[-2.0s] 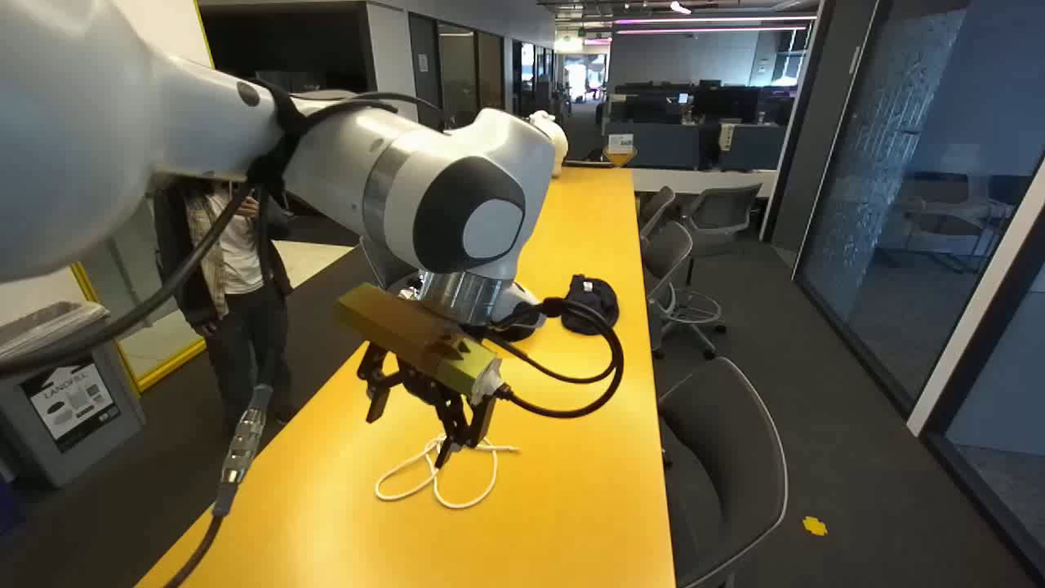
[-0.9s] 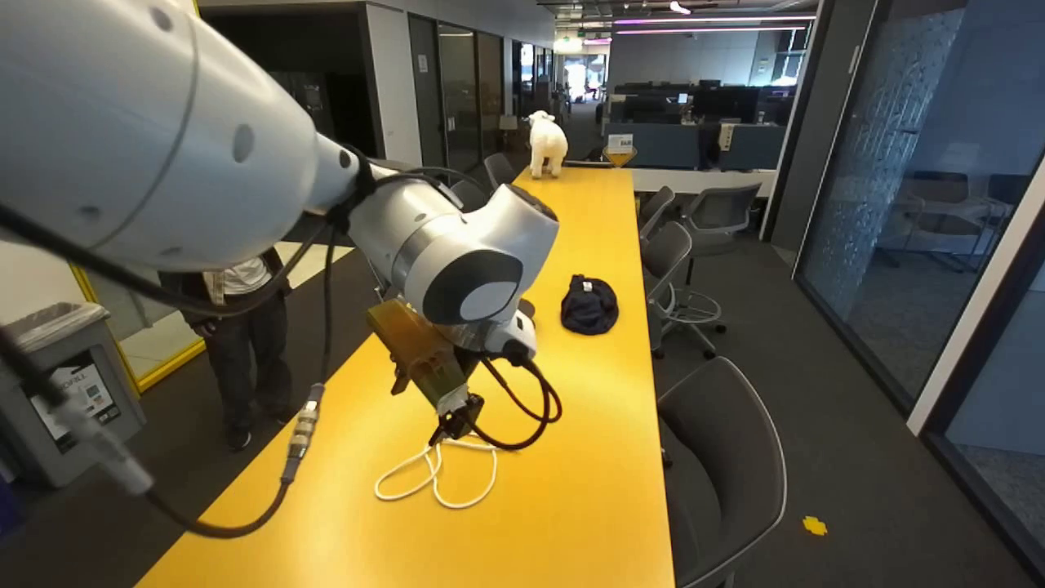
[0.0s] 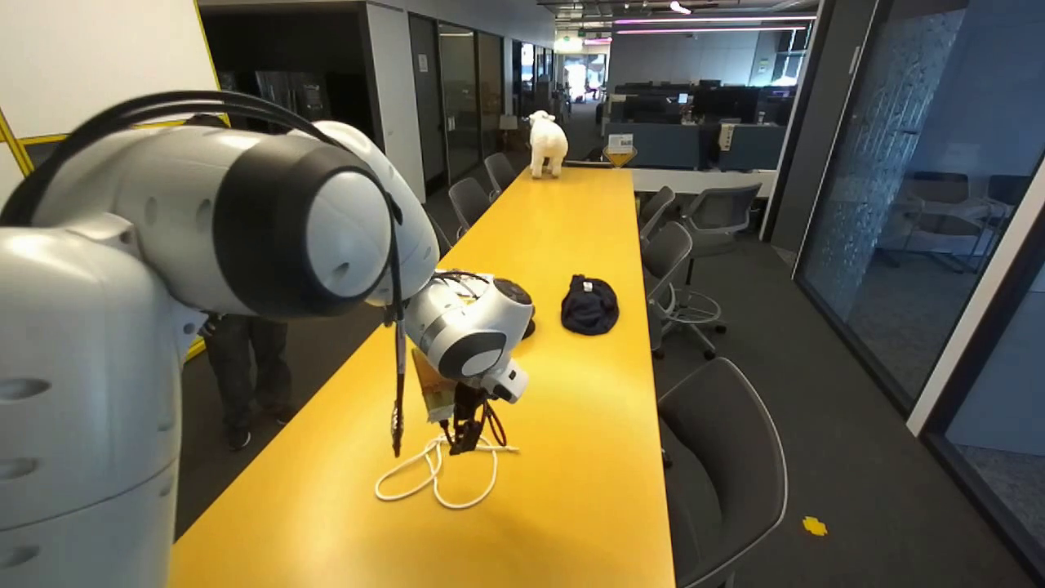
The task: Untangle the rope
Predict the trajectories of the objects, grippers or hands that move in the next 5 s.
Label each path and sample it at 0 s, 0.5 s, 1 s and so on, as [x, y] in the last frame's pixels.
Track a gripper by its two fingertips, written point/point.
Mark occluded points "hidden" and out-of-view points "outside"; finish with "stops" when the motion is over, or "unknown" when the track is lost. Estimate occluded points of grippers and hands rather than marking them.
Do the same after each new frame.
gripper: [454, 453]/[442, 416] [459, 457]/[451, 425] [461, 457]/[454, 428] [473, 461]/[466, 431] [477, 467]/[472, 438] [479, 466]/[474, 437] [482, 468]/[477, 439] [482, 469]/[478, 440] [482, 469]/[478, 440] [482, 468]/[479, 447] [482, 457]/[481, 452]

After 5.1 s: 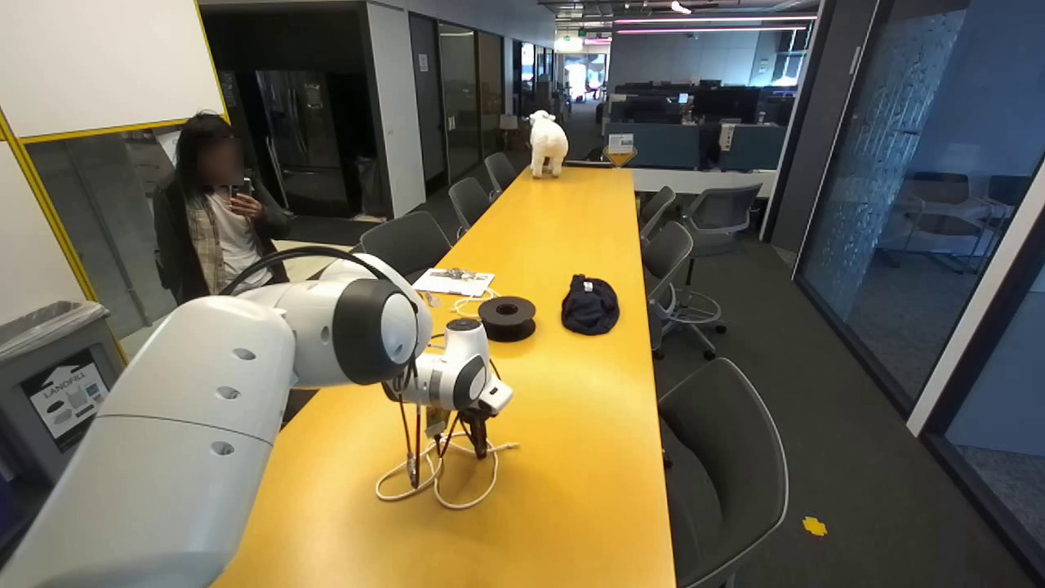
gripper: [482, 456]/[481, 454] [482, 455]/[481, 454] [472, 432]/[472, 431] [429, 423]/[429, 422] [394, 433]/[393, 432] [399, 444]/[383, 436] [399, 456]/[365, 447] [409, 476]/[368, 473] [399, 491]/[355, 496] stops

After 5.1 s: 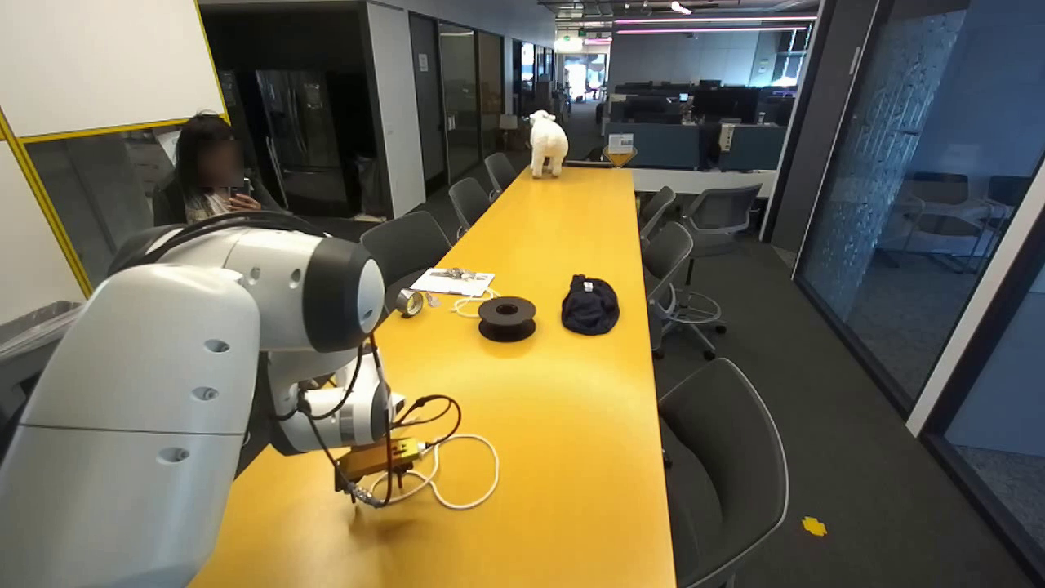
white rope: [431, 469] [431, 469] [431, 469] [431, 469] [432, 469] [433, 469] [433, 469] [438, 465] [445, 459] stops
gripper: [397, 484]/[355, 498] [396, 487]/[354, 502] [391, 488]/[349, 504] [392, 488]/[349, 504] [385, 491]/[361, 500] [378, 493]/[376, 493] [378, 491]/[377, 491] [387, 465]/[385, 466] [402, 441]/[400, 442] [413, 443]/[412, 444] [416, 447]/[415, 447]

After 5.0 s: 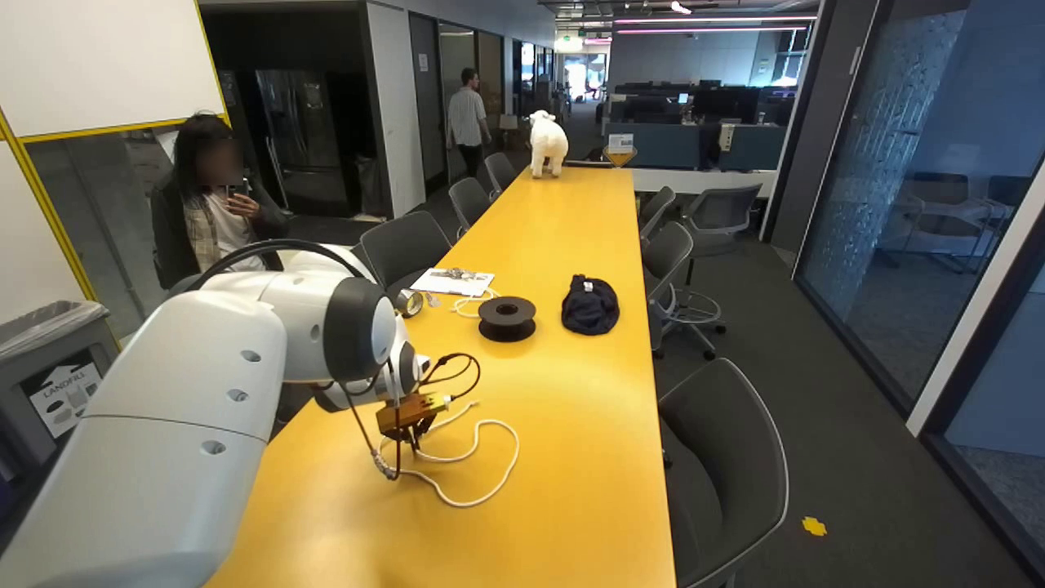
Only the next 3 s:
gripper: [416, 447]/[415, 447] [429, 443]/[409, 450] [456, 422]/[415, 432] [472, 415]/[426, 416] [480, 425]/[428, 422] [463, 422]/[409, 409] [445, 441]/[388, 419]

